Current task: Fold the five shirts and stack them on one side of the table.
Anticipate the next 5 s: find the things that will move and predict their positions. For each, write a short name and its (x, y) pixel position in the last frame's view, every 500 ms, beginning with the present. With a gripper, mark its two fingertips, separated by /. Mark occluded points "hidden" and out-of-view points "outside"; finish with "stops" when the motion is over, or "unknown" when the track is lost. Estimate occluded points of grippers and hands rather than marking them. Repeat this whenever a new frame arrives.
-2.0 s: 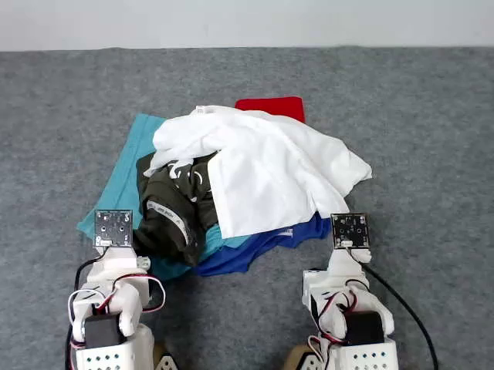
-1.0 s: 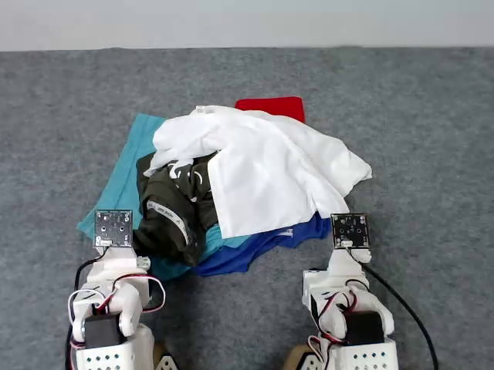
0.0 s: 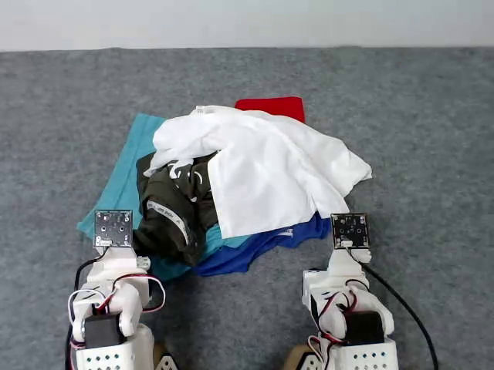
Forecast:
white shirt: (264, 166) (264, 166) (264, 166) (264, 166) (264, 166) (264, 166) (264, 166) (264, 166) (261, 161) (193, 137) (40, 183)
dark olive shirt: (174, 207) (174, 207) (174, 207) (174, 207) (174, 207) (174, 207) (174, 207) (174, 207) (169, 202) (105, 210) (14, 293)
teal shirt: (158, 200) (158, 200) (158, 200) (158, 200) (158, 200) (158, 200) (158, 200) (158, 200) (157, 200) (117, 189) (19, 244)
red shirt: (251, 154) (251, 154) (251, 154) (251, 154) (251, 154) (251, 154) (251, 154) (251, 154) (251, 154) (242, 159) (236, 160)
left gripper: (133, 266)/(127, 266) (133, 266)/(127, 266) (133, 266)/(127, 266) (145, 266)/(139, 266) (147, 258)/(139, 258) (140, 185)/(130, 183) (202, 179)/(171, 158) (229, 201)/(174, 169) (200, 181)/(182, 170) (108, 155)/(98, 150) outside

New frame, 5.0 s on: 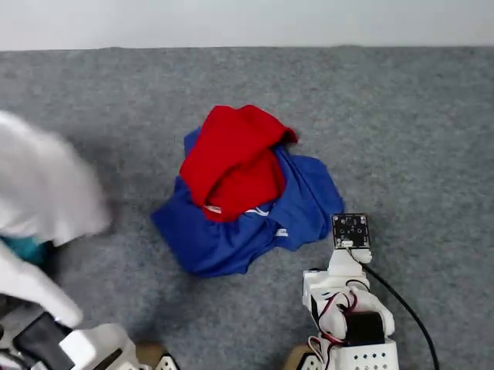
white shirt: (40, 183) (32, 212) (37, 214) stops
dark olive shirt: (14, 293) (11, 304) (14, 304) (14, 304) (14, 304) (14, 304) (14, 304) (14, 304) (14, 304) (14, 304) hidden
teal shirt: (19, 244) (9, 261) (20, 268) (20, 268) (20, 268) (20, 268) hidden (20, 268) (20, 268) hidden hidden
red shirt: (236, 160) (236, 160) (236, 160) (236, 160) (236, 160) (213, 149) (86, 174) (61, 198) (60, 207) (49, 246) (51, 257)
left gripper: outside outside (48, 153)/(6, 150) (218, 187)/(176, 166) (205, 182)/(191, 173) (148, 136)/(143, 130) (8, 135)/(2, 129) outside outside outside outside

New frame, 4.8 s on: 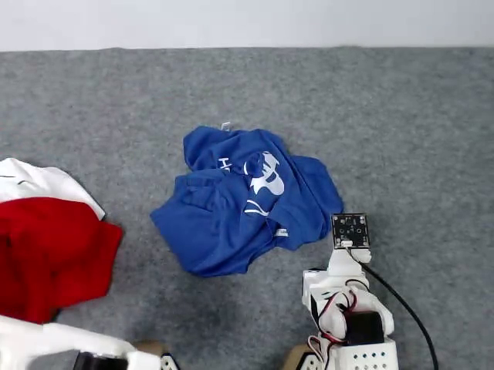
red shirt: (51, 257) (51, 257) (50, 260) (48, 263) (47, 267) (46, 271) stops
blue printed shirt: (245, 202) (245, 202) (245, 202) (245, 202) (245, 202) (245, 202) (246, 201) (246, 197) (247, 193) (249, 187) (266, 188)
left gripper: outside outside outside (63, 236)/(42, 240) (73, 236)/(52, 241) (90, 236)/(69, 242) (100, 236)/(78, 243) (98, 235)/(76, 243) (96, 235)/(74, 243) (99, 233)/(78, 240) (126, 229)/(100, 233)
right gripper: (324, 271)/(332, 271) (324, 271)/(332, 271) (323, 259)/(331, 257) (322, 246)/(329, 243) (301, 250)/(308, 242) (266, 265)/(274, 250) (246, 267)/(253, 249) (247, 249)/(253, 237) (248, 231)/(253, 224) (289, 194)/(294, 187) (359, 183)/(363, 175)

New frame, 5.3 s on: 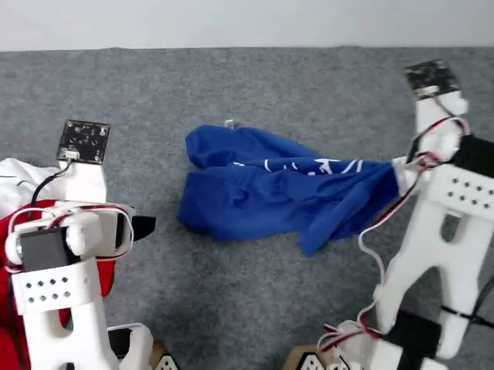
blue printed shirt: (283, 190) (295, 199) (299, 203) (299, 203) (299, 203) (299, 203) (298, 203) (293, 200) stops
left gripper: (156, 223)/(123, 224) (157, 224)/(125, 225) (135, 225)/(106, 228) (97, 226)/(75, 234) (94, 225)/(73, 233) (94, 224)/(73, 233) (109, 223)/(87, 228) (146, 221)/(120, 217) (183, 218)/(153, 206) (207, 203)/(174, 188) (219, 184)/(186, 170)
right gripper: (398, 183)/(401, 177) (415, 206)/(424, 194) (391, 247)/(405, 225) (341, 294)/(360, 260) (331, 294)/(349, 262) (335, 277)/(347, 259) (344, 261)/(350, 253) (354, 254)/(360, 246) (363, 246)/(370, 239) (395, 237)/(401, 230) (425, 228)/(429, 221)

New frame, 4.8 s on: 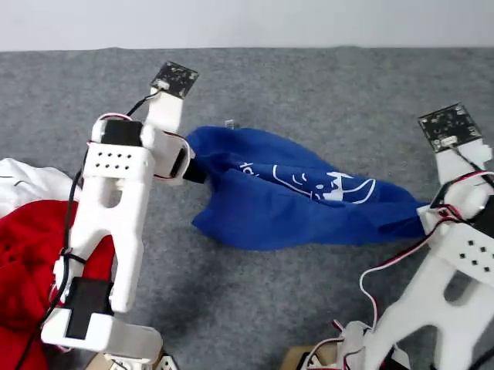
blue printed shirt: (292, 197) (292, 199) (292, 199) (289, 196) (290, 200) (291, 201) (290, 194) (287, 183) (282, 169) (282, 181) (279, 230)
left gripper: (205, 181)/(171, 170) (241, 189)/(207, 171) (232, 186)/(218, 174) (193, 155)/(184, 148) (232, 179)/(204, 159) (257, 193)/(225, 170) (249, 165)/(230, 153) (222, 126)/(212, 120) (175, 81)/(162, 72) (104, 89)/(88, 76) (91, 166)/(75, 156)
right gripper: (426, 227)/(431, 220) (423, 230)/(428, 222) (423, 230)/(428, 222) (418, 228)/(423, 221) (411, 234)/(415, 226) (408, 235)/(413, 227) (409, 234)/(413, 226) (425, 218)/(431, 210) (463, 181)/(475, 173) (488, 204)/(492, 199) (491, 235)/(492, 230)

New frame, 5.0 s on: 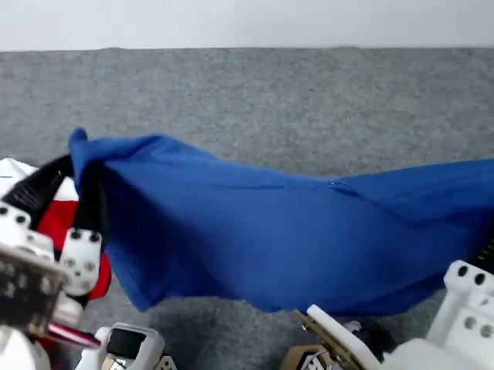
blue printed shirt: (279, 230) (276, 214) (272, 199) (272, 162) (275, 144) (281, 160) (284, 180) (284, 185) (278, 191) (278, 195) (278, 198)
left gripper: (91, 166)/(75, 156) (130, 134)/(116, 127) (168, 102)/(157, 97) (194, 63)/(185, 59) (194, 50)/(185, 45) (189, 97)/(181, 93) (176, 149)/(168, 145) (168, 160)/(161, 156) (178, 176)/(153, 165) (177, 171)/(151, 160) (176, 167)/(149, 155)
right gripper: (491, 235)/(492, 230) (458, 173)/(463, 168) (425, 111)/(434, 106) (415, 54)/(425, 49) (390, 20)/(399, 15) (369, 63)/(377, 57) (359, 122)/(366, 115) (358, 153)/(364, 145) (354, 227)/(360, 220) (354, 224)/(364, 214) (354, 220)/(367, 208)

